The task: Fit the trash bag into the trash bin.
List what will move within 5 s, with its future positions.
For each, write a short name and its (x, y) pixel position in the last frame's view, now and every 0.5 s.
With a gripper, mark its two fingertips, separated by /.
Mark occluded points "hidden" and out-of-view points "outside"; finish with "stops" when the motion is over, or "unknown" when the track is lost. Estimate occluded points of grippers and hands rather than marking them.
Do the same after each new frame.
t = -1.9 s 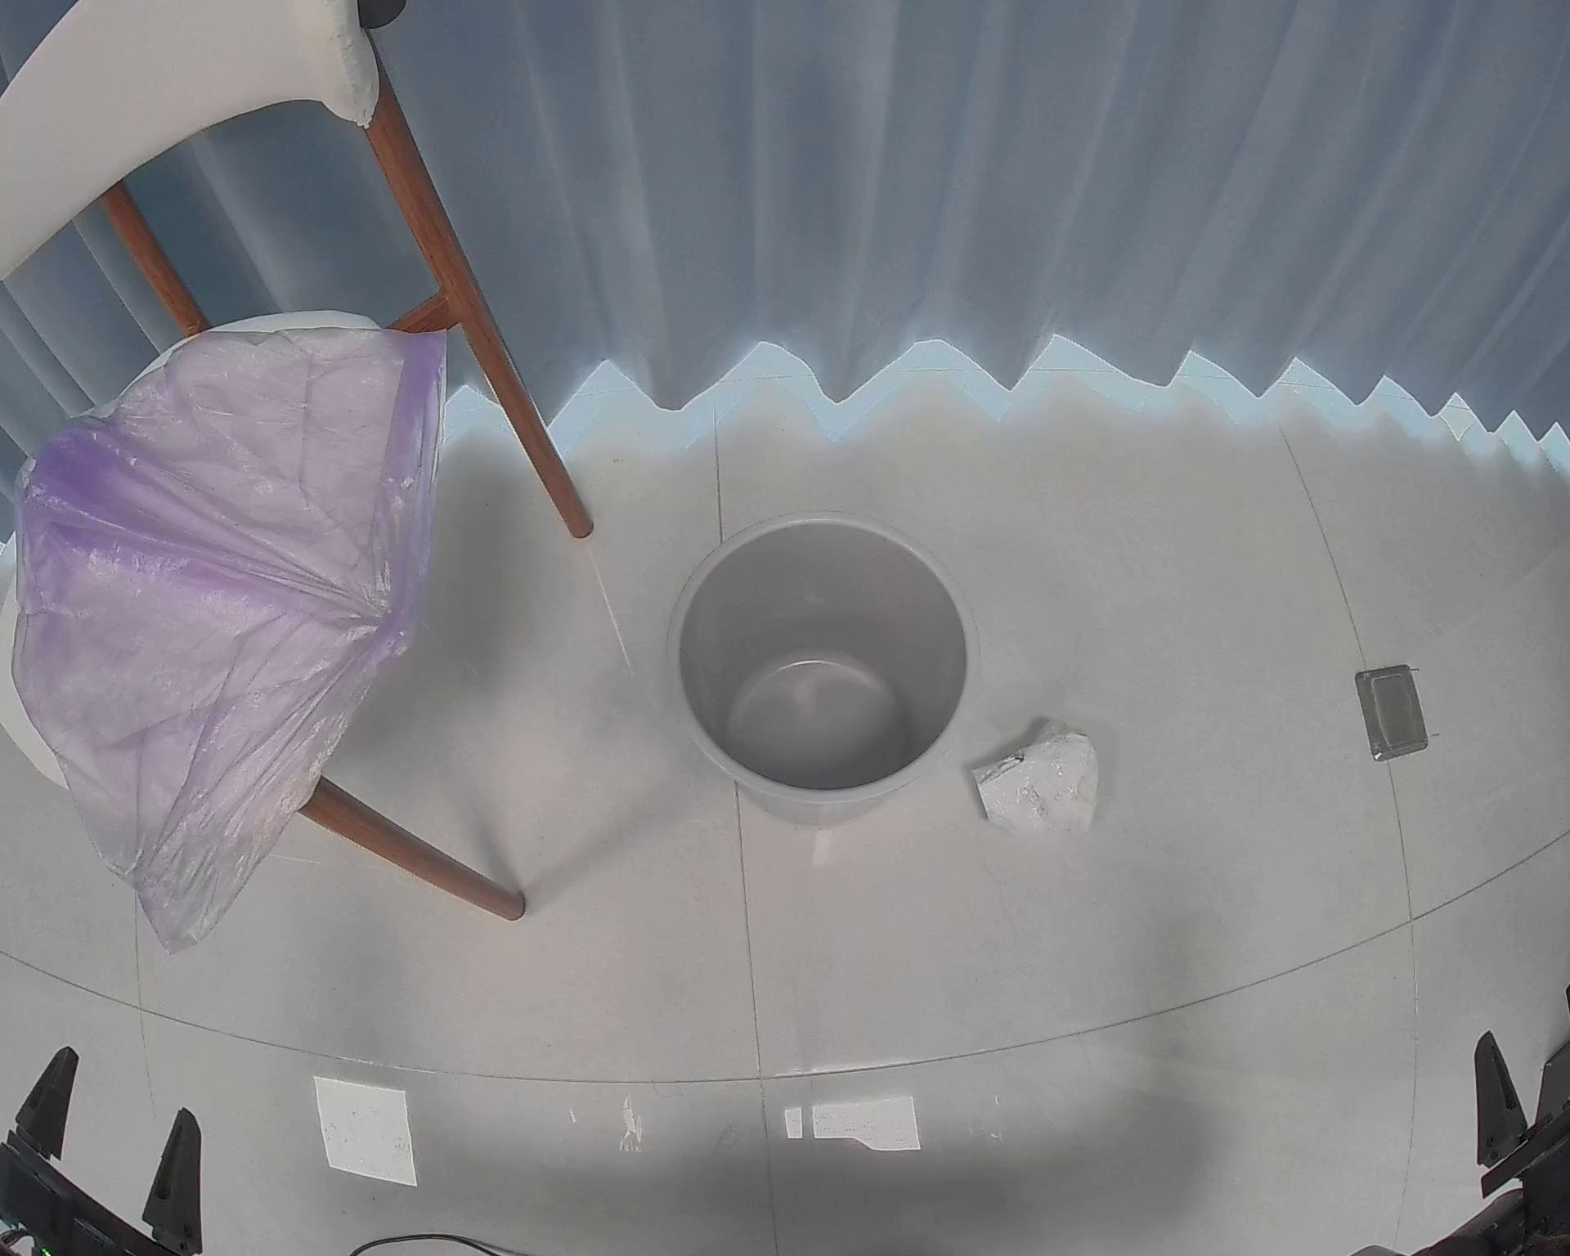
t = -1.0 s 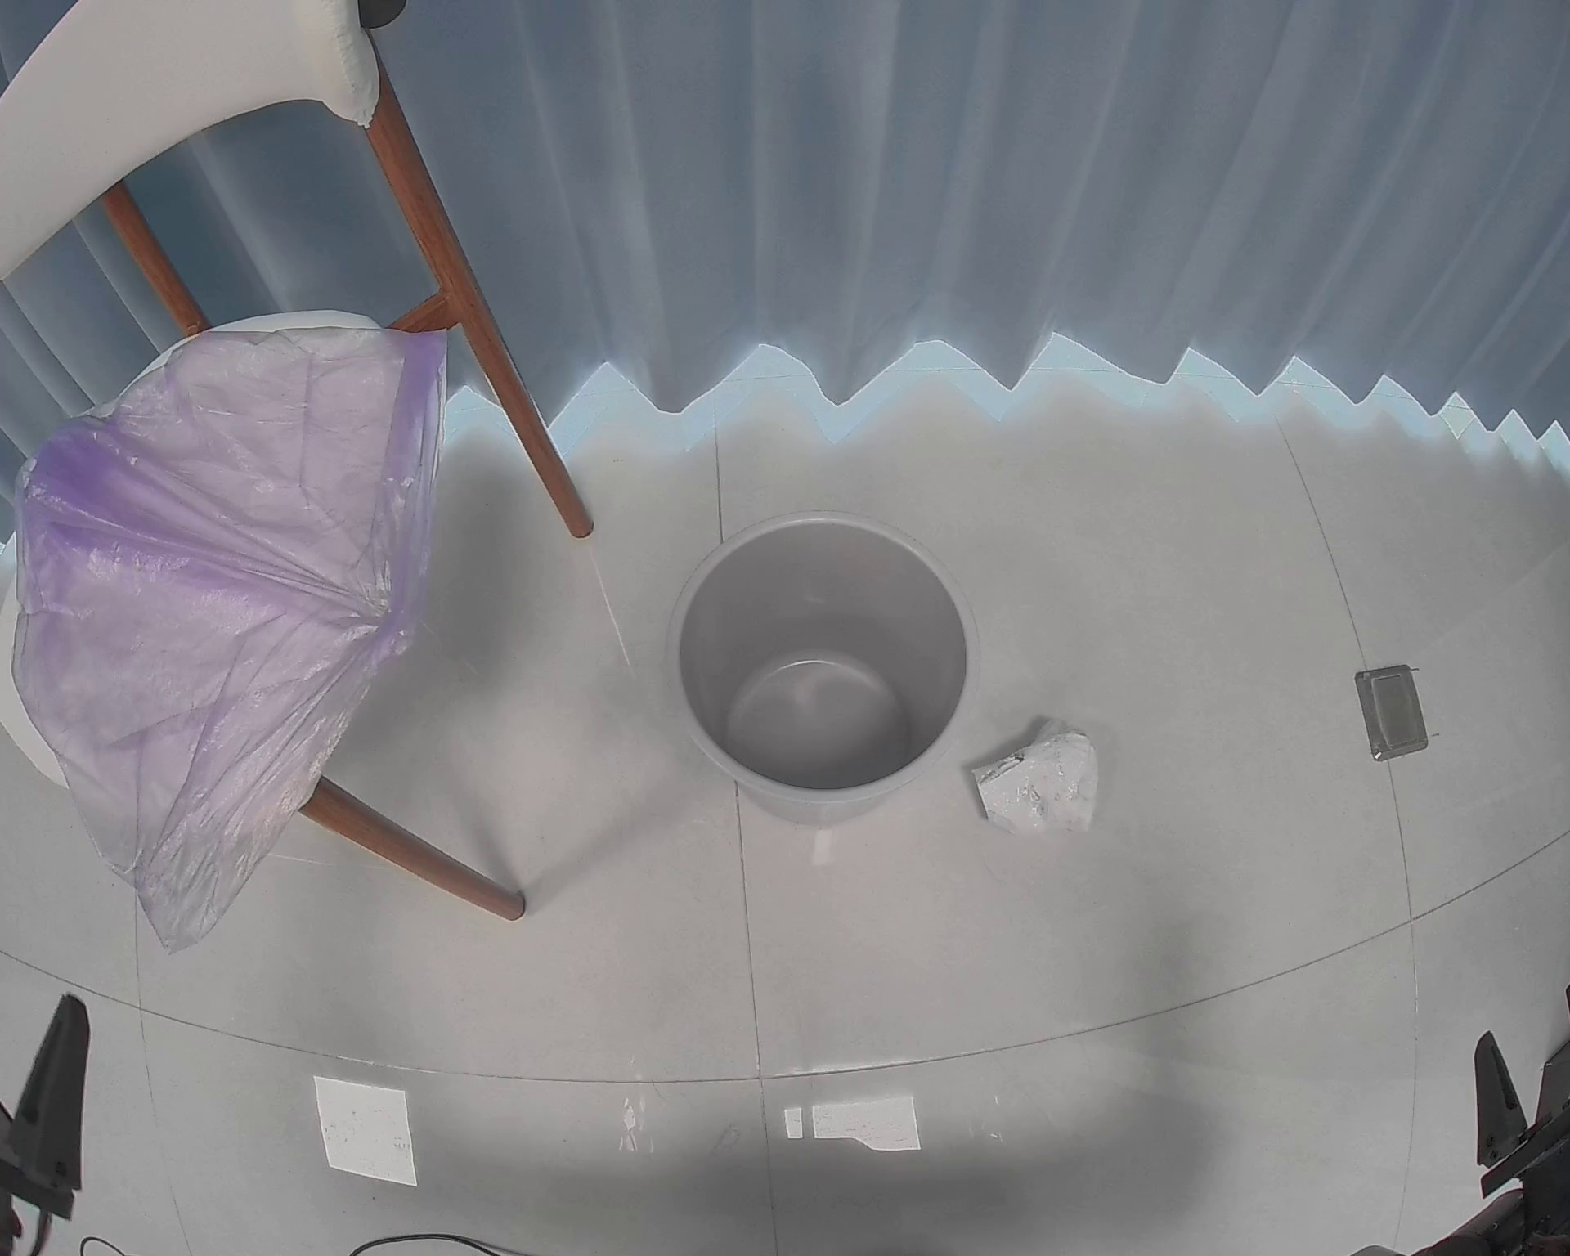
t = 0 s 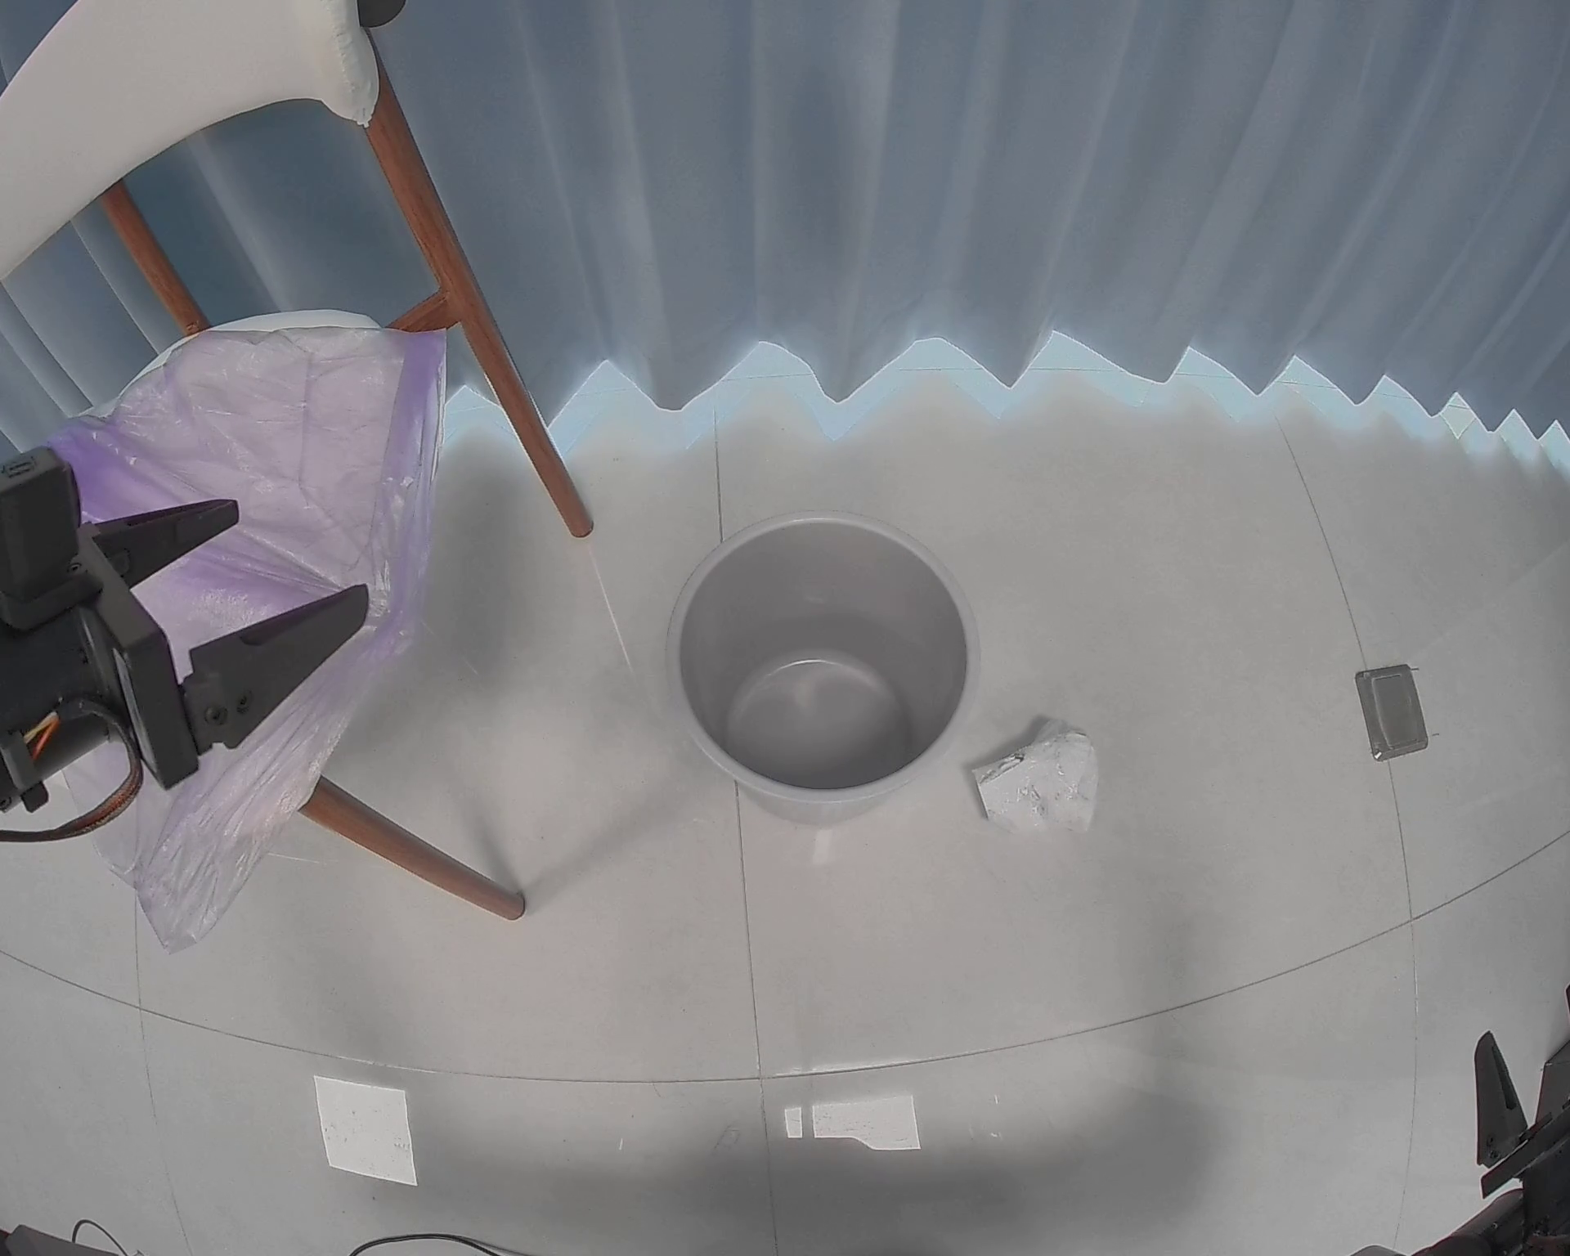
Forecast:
robot's left gripper: (237, 511)/(359, 599) (241, 452)/(359, 625) (275, 483)/(379, 681) (312, 547)/(422, 727) (323, 544)/(436, 713) (339, 598)/(446, 767) (338, 624)/(443, 788) (340, 601)/(451, 758) (323, 570)/(433, 713) (325, 579)/(429, 717) (318, 573)/(420, 705)

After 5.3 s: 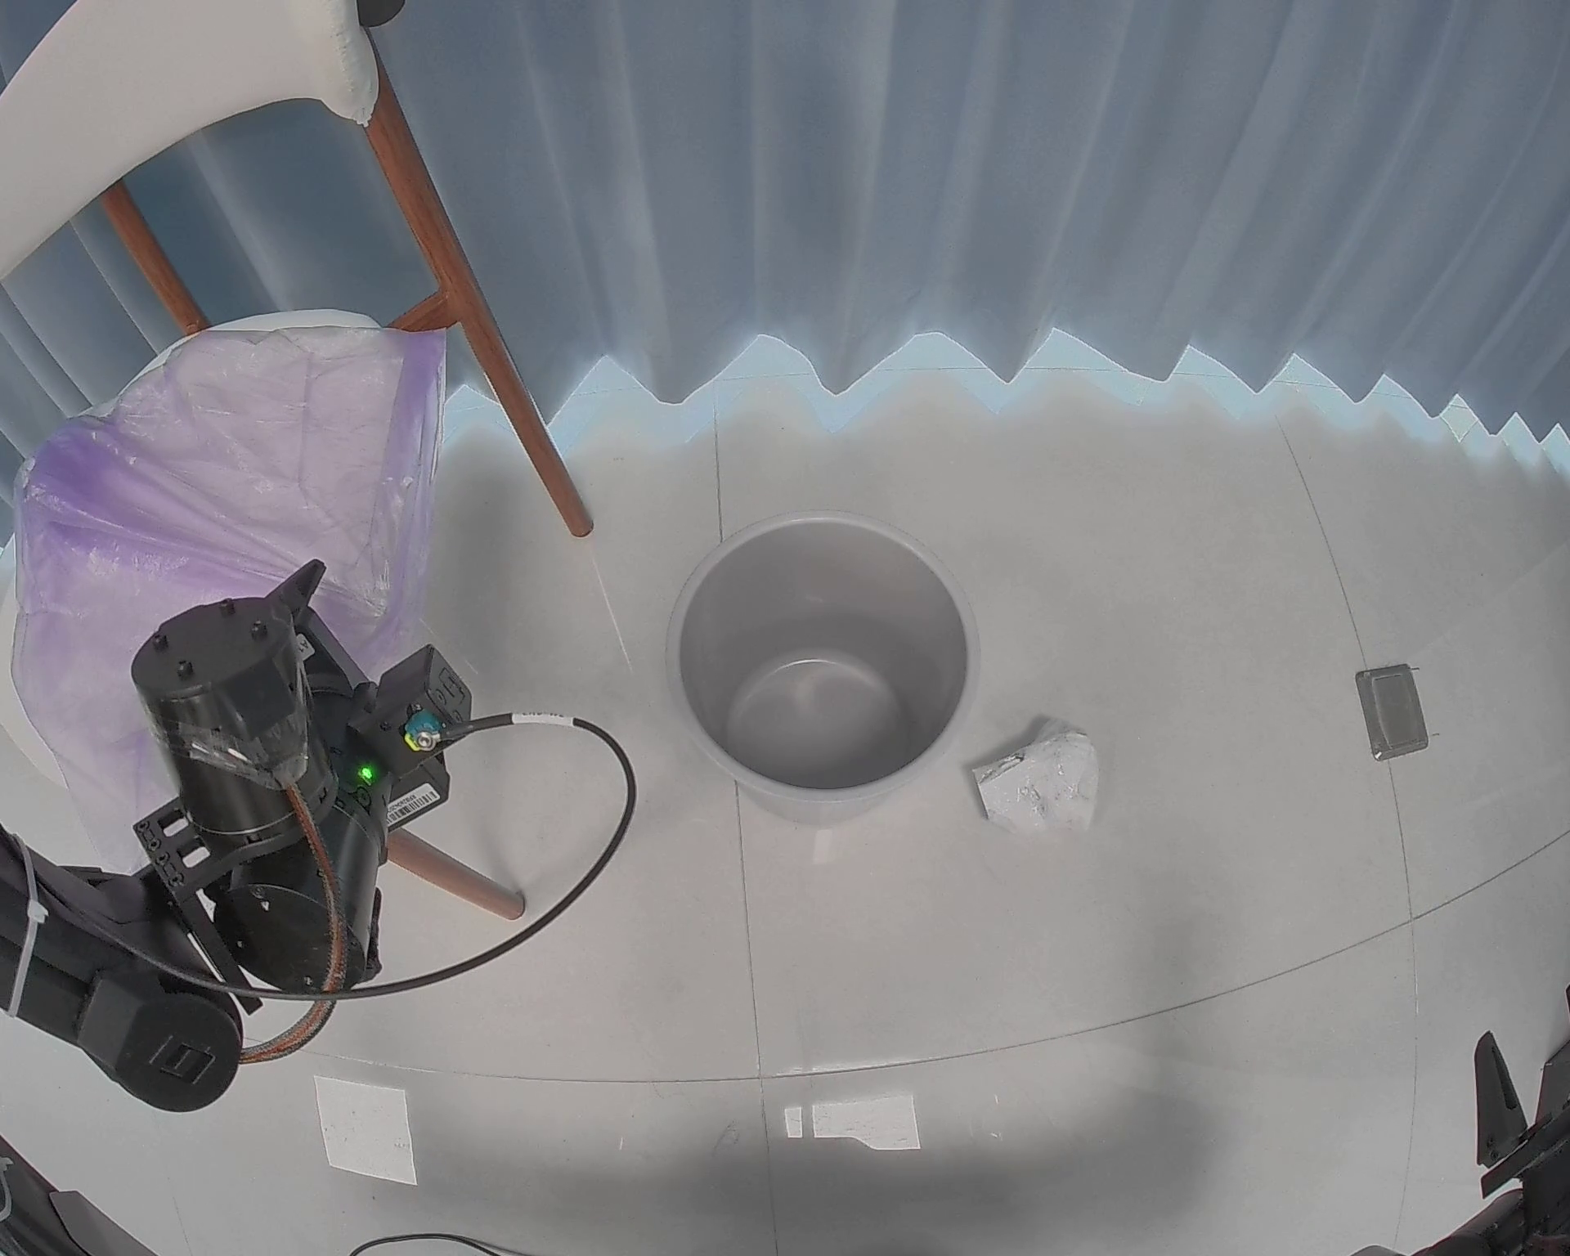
purple plastic trash bag: (226, 589) (226, 589) (228, 591) (248, 598) (272, 606) (298, 616) (327, 629) (355, 643) (379, 649) (402, 655) (424, 660)
robot's left gripper: (322, 577)/(423, 709) (317, 593)/(403, 704) (354, 642)/(359, 649) (368, 619)/(374, 626) (422, 632)/(429, 639) (475, 670)/(482, 677) (556, 666)/(564, 674) (540, 703)/(548, 711) (548, 678)/(556, 685) (583, 702)/(591, 709) (634, 711)/(642, 718)

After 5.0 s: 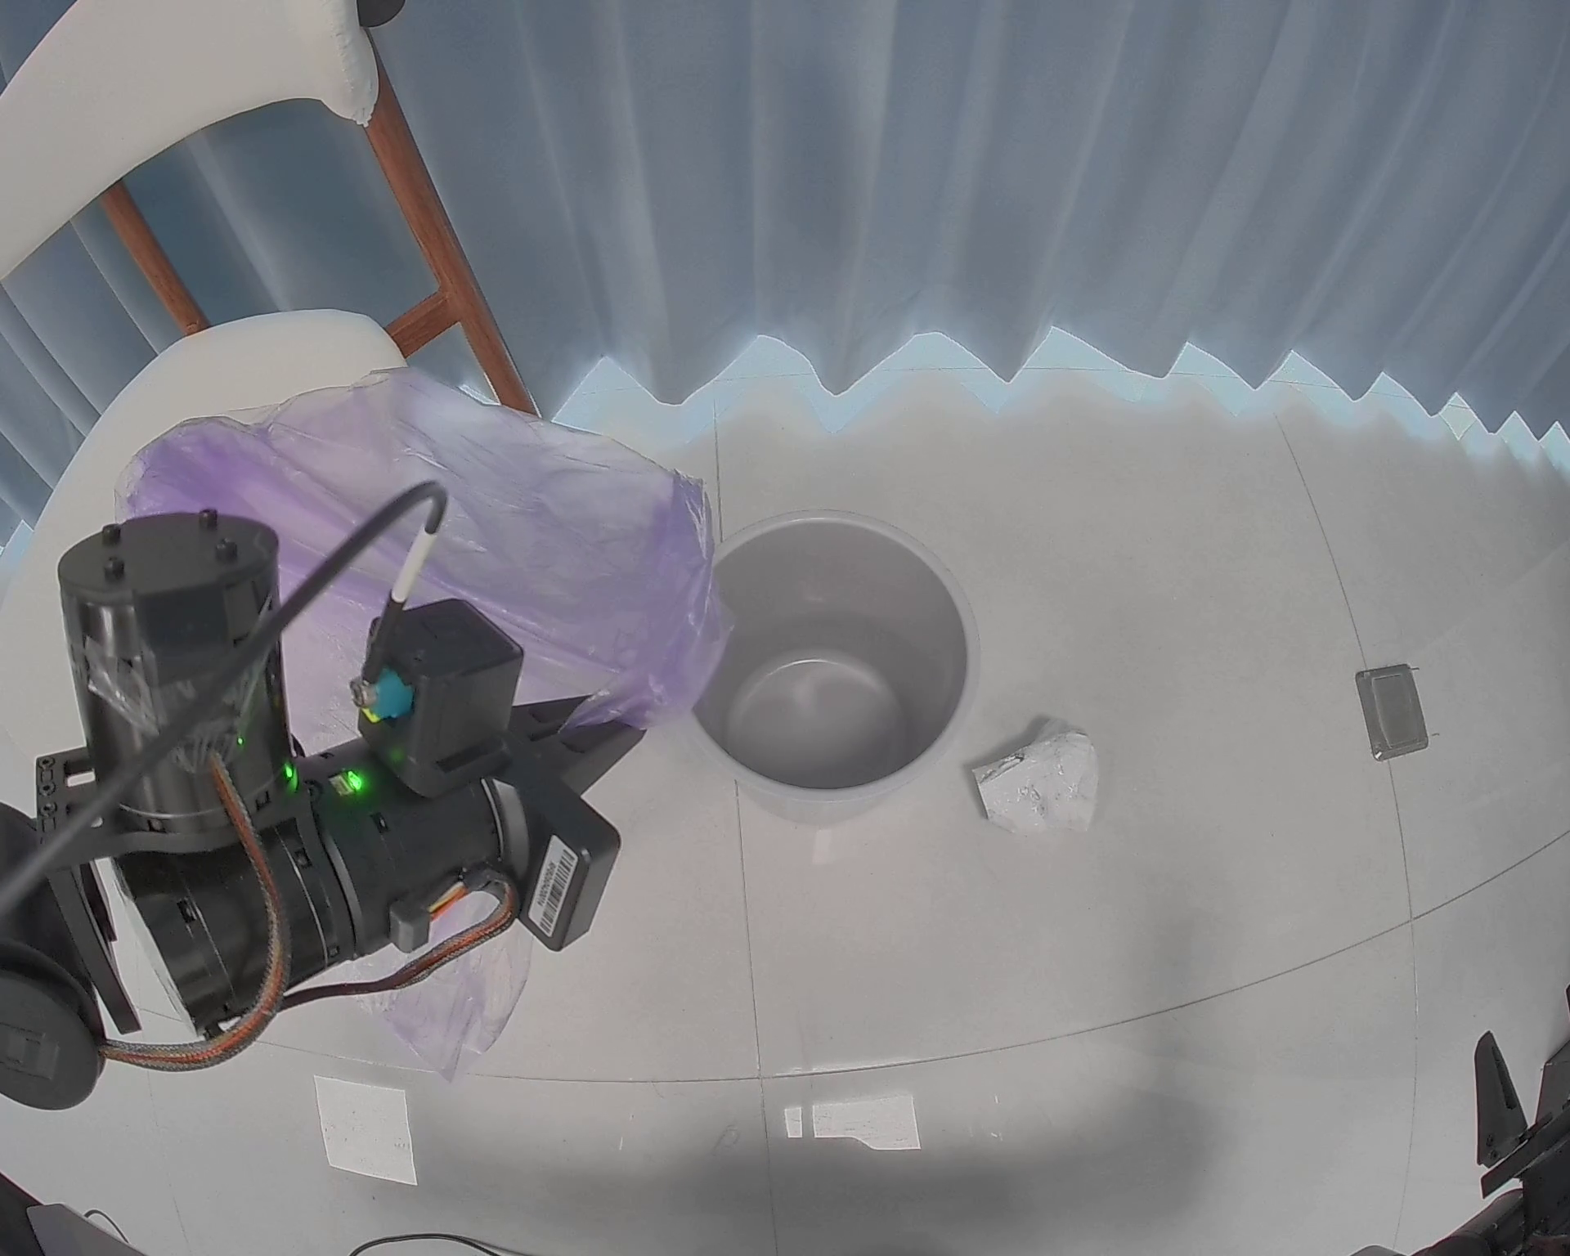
purple plastic trash bag: (424, 660) (454, 672) (466, 665) (535, 677) (659, 648) (750, 621) (778, 604) (789, 567) (801, 521) (807, 505) (819, 553)
robot's left gripper: (634, 711)/(642, 718) (674, 726)/(683, 733) (680, 644)/(688, 650) (791, 531)/(800, 534) (938, 406)/(947, 407) (1045, 402)/(1054, 404) (1062, 355)/(1071, 356) (1049, 292)/(1058, 293) (1072, 213)/(1081, 212) (1083, 164)/(1092, 163) (1008, 227)/(1016, 226)

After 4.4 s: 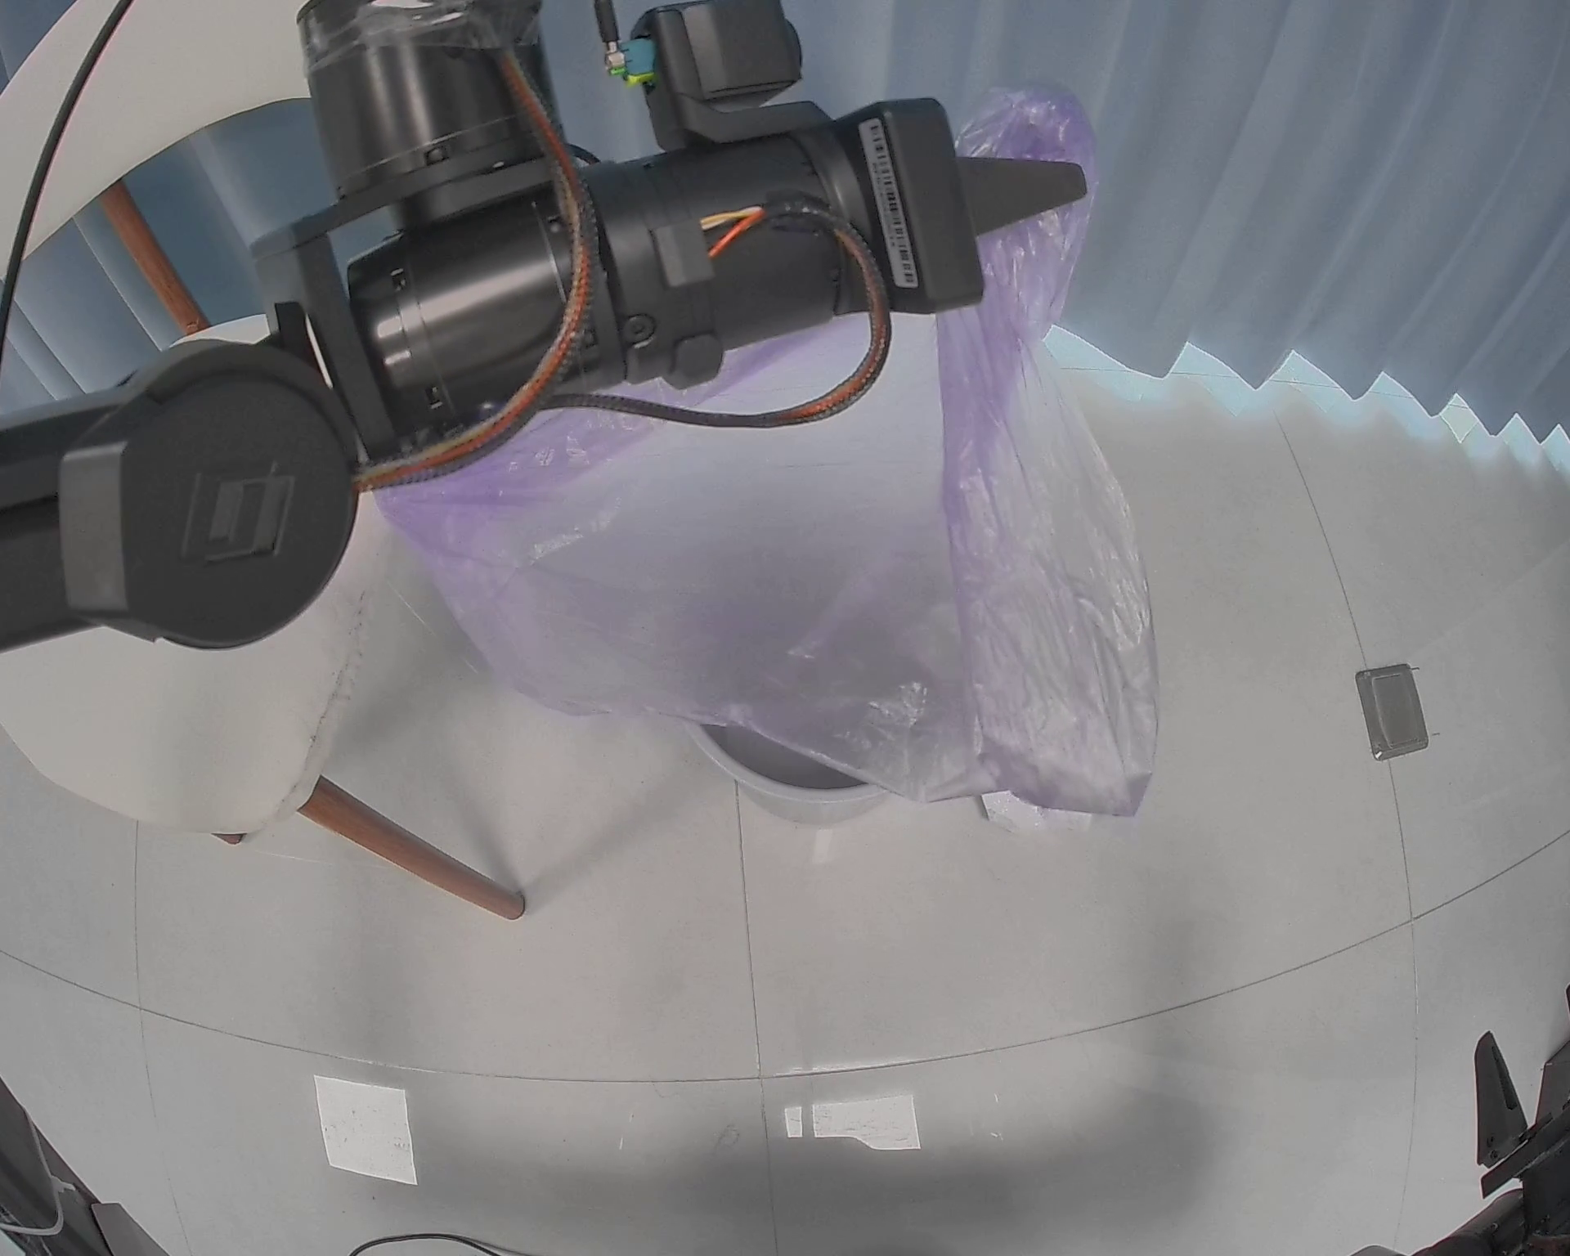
purple plastic trash bag: (805, 495) (817, 543) (829, 591) (819, 639) (816, 682) (823, 708) (812, 719) (802, 729) (813, 762) (822, 783) (859, 817)
robot's left gripper: (1070, 181)/(1079, 180) (1036, 183)/(1045, 181) (909, 375)/(916, 376) (858, 514)/(864, 516) (858, 532)/(864, 533) (832, 454)/(839, 455) (800, 479)/(807, 479) (763, 495)/(769, 495) (845, 664)/(852, 665) (821, 812)/(828, 815) (869, 969)/(875, 973)

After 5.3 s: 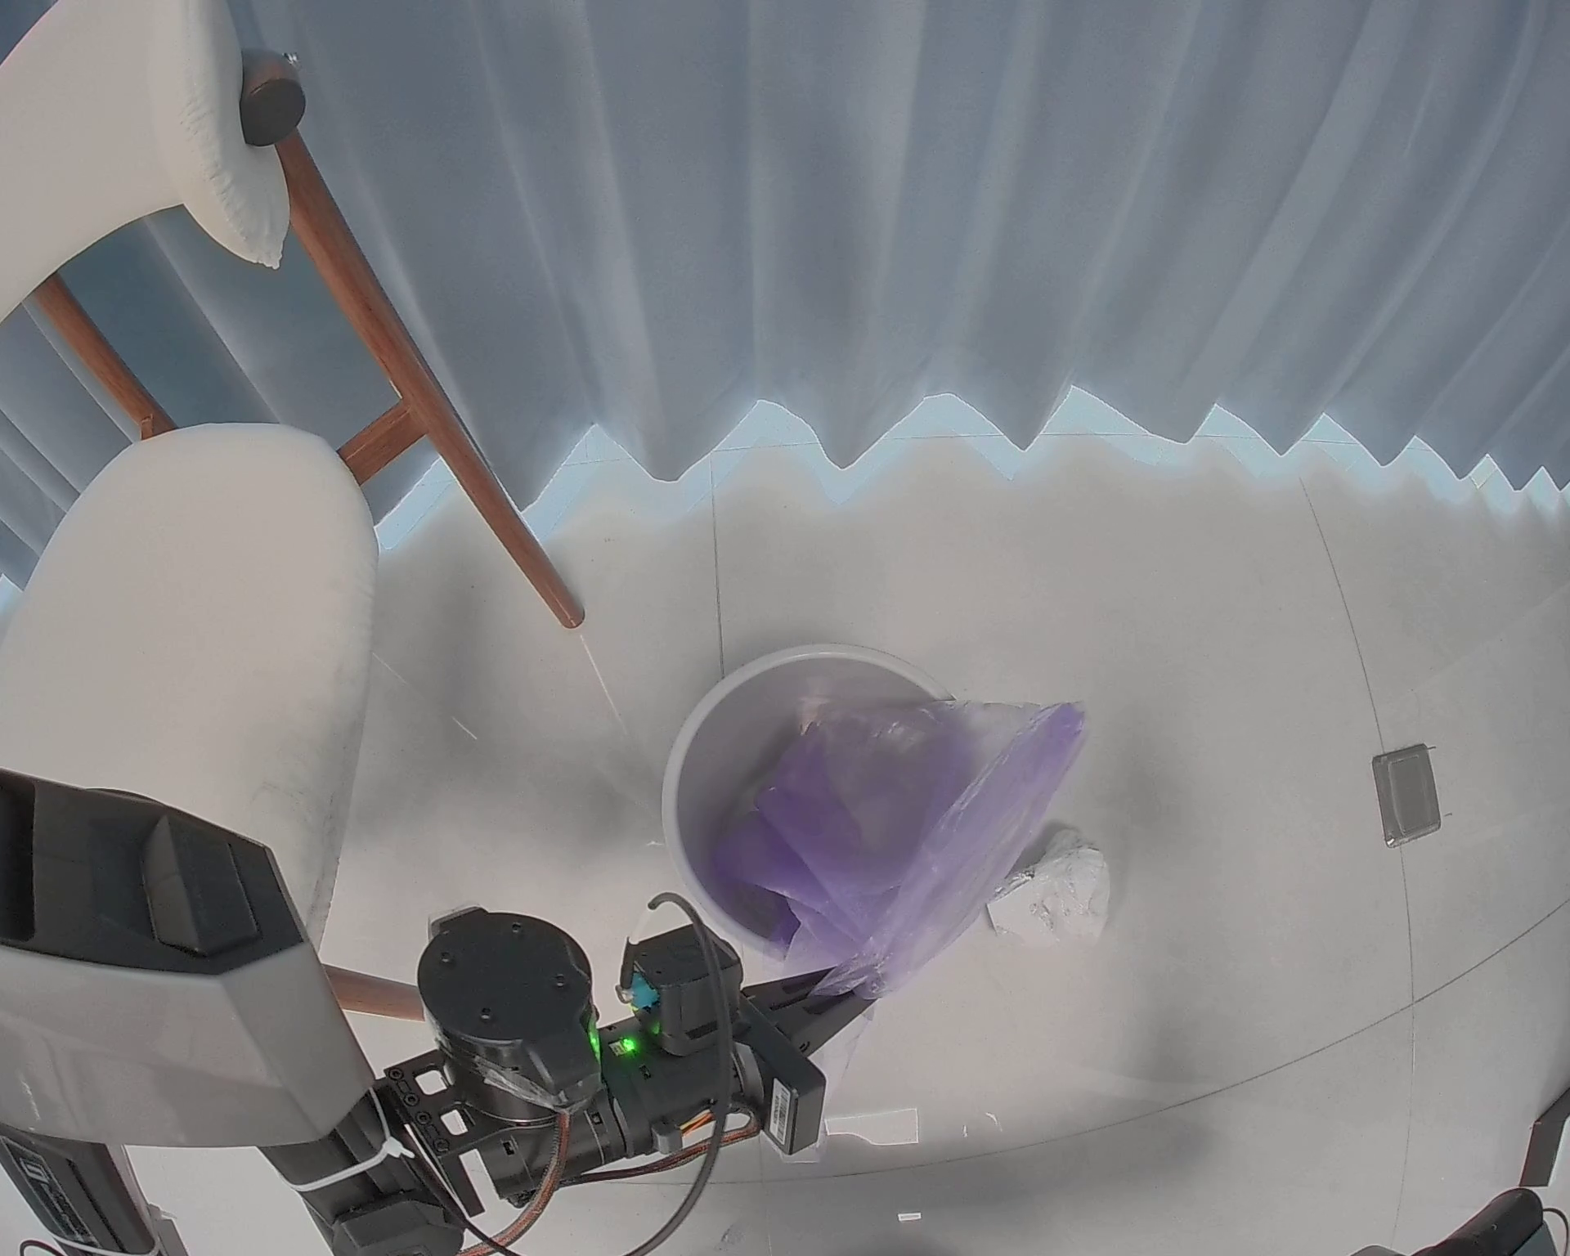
purple plastic trash bag: (886, 839) (891, 828) (893, 826) (892, 827) (889, 829) (890, 838) (894, 850) (895, 845) (897, 833) (906, 821) (919, 815)
robot's left gripper: (874, 973)/(880, 978) (882, 963)/(889, 968) (881, 966)/(887, 972) (880, 969)/(886, 975) (878, 971)/(885, 976) (875, 969)/(881, 974) (873, 963)/(880, 969) (873, 959)/(880, 965) (877, 957)/(884, 962) (900, 960)/(906, 965) (839, 872)/(980, 950)
robot's right gripper: outside (1417, 859)/(1430, 906) (1240, 802)/(1286, 857) (1113, 781)/(1171, 848) (1049, 744)/(1113, 817) (1034, 800)/(1102, 866) (1048, 871)/(1117, 929) (1022, 858)/(1094, 916) (999, 816)/(1070, 875) (1020, 760)/(1026, 765) (1038, 673)/(1041, 677)

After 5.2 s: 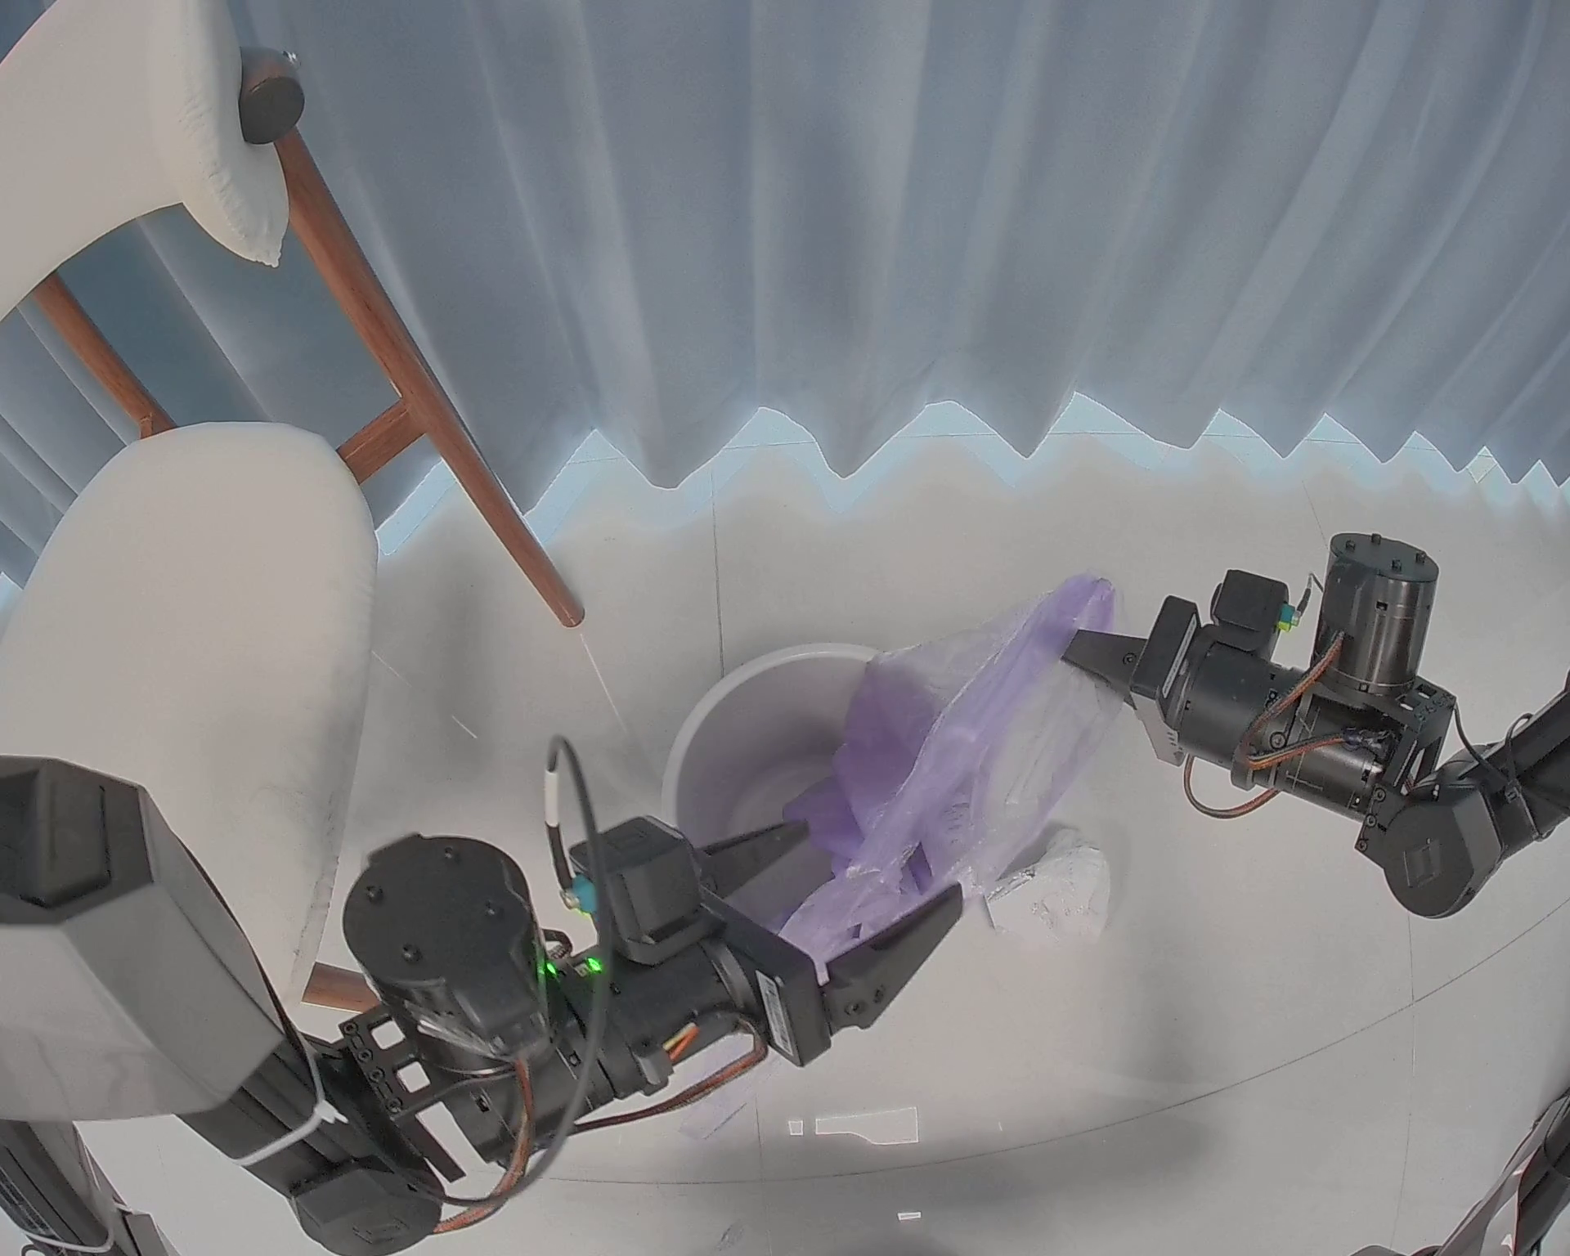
purple plastic trash bag: (925, 812) (927, 824) (915, 825) (899, 823) (871, 780) (835, 728) (817, 724) (805, 730) (809, 745) stops
robot's left gripper: (806, 830)/(953, 897) (738, 823)/(874, 887) (718, 890)/(842, 959) (765, 908)/(785, 917) (728, 808)/(734, 808) (689, 731)/(694, 730) (661, 735)/(665, 733) (648, 743)/(653, 742) (671, 757)/(675, 755) (718, 770)/(723, 769) (725, 773)/(731, 773)
robot's right gripper: (1044, 645)/(1047, 650) (1053, 641)/(1056, 645) (1055, 624)/(1058, 629) (1052, 630)/(1054, 634) (1054, 612)/(1057, 616) (1023, 567)/(1025, 571) (983, 550)/(986, 554) (946, 560)/(964, 581) (922, 545)/(983, 637) (840, 576)/(916, 667) (863, 642)/(890, 667)

